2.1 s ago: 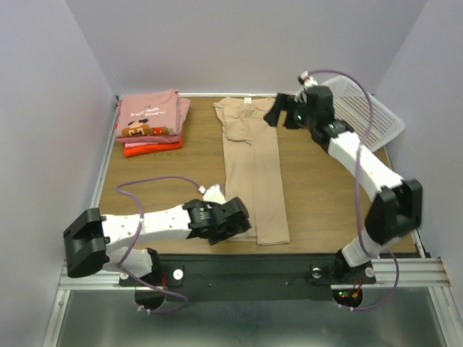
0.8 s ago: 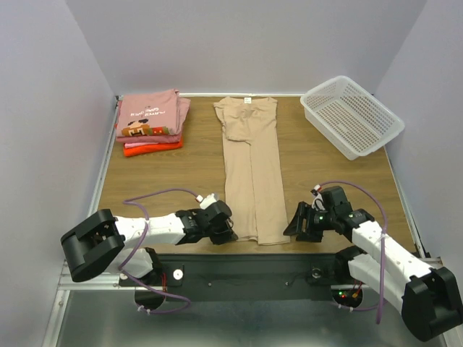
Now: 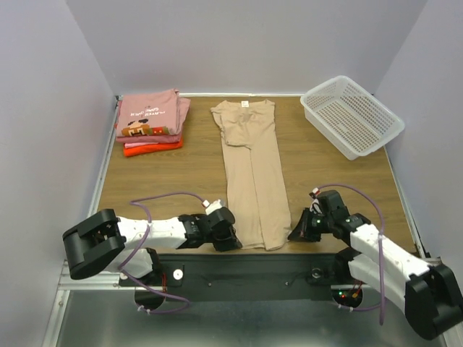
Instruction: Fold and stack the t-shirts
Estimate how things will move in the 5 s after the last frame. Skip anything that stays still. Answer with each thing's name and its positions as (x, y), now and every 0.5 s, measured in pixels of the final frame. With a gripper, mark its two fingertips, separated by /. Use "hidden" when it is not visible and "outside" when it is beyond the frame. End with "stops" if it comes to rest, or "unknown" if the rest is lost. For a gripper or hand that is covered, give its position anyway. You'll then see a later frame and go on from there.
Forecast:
beige t-shirt: (253, 174) (251, 166) (250, 156) (249, 151) (249, 149) (249, 148) (249, 147) (249, 147) (248, 148) (253, 180) (257, 173)
robot's left gripper: (239, 246)/(240, 245) (238, 235)/(239, 234) (238, 183)/(239, 183) (230, 167)/(231, 166) (230, 158)/(231, 157) (218, 158)/(237, 149) (215, 183)/(236, 174) (223, 192)/(232, 187) (232, 191)/(232, 191) (244, 227)/(244, 227) (245, 198)/(245, 198)
robot's right gripper: (287, 239)/(287, 239) (289, 226)/(289, 226) (281, 178)/(281, 178) (273, 152)/(273, 152) (277, 148)/(277, 148) (271, 143)/(281, 146) (273, 168)/(293, 173) (278, 184)/(288, 188) (280, 186)/(280, 186) (294, 206)/(294, 206) (299, 182)/(299, 182)

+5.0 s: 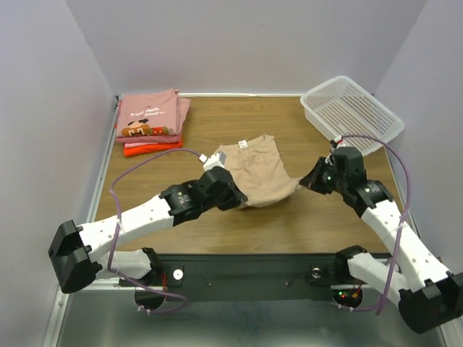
beige t-shirt: (257, 173) (255, 164) (252, 160) (251, 158) (253, 158) (255, 157) (246, 149) (215, 129) (189, 101) (180, 90) (171, 82)
robot's left gripper: (245, 198)/(245, 198) (227, 164)/(227, 164) (219, 152)/(219, 152) (203, 153)/(222, 143) (215, 165)/(234, 155) (226, 162)/(238, 155) (225, 143)/(225, 143) (200, 115)/(200, 115) (186, 86)/(186, 86) (180, 79)/(180, 80) (171, 74)/(172, 75)
robot's right gripper: (299, 182)/(299, 182) (285, 139)/(285, 139) (273, 129)/(273, 129) (263, 126)/(282, 131) (285, 154)/(306, 160) (292, 158)/(314, 164) (298, 183)/(319, 189) (302, 185)/(325, 192) (304, 186)/(327, 193) stops

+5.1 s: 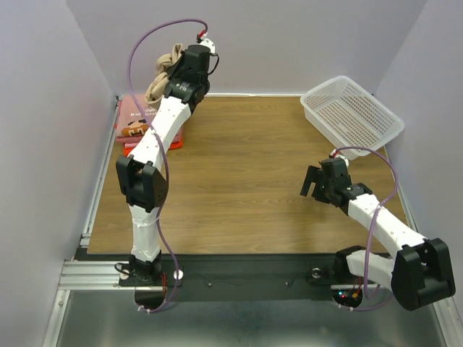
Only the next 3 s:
beige t-shirt: (169, 80) (167, 82) (164, 100) (157, 107) (151, 109) stops
robot's left gripper: (169, 71)/(170, 71) (165, 72)/(166, 72) (156, 83)/(157, 84) (142, 87)/(144, 88) (126, 79)/(150, 86) (158, 90)/(187, 84) (172, 187)/(194, 176)
robot's right gripper: (303, 190)/(326, 197) (303, 190)/(325, 197) (304, 191)/(327, 198) (305, 192)/(328, 199) (304, 191)/(327, 198) (303, 181)/(325, 189) (302, 185)/(323, 194)

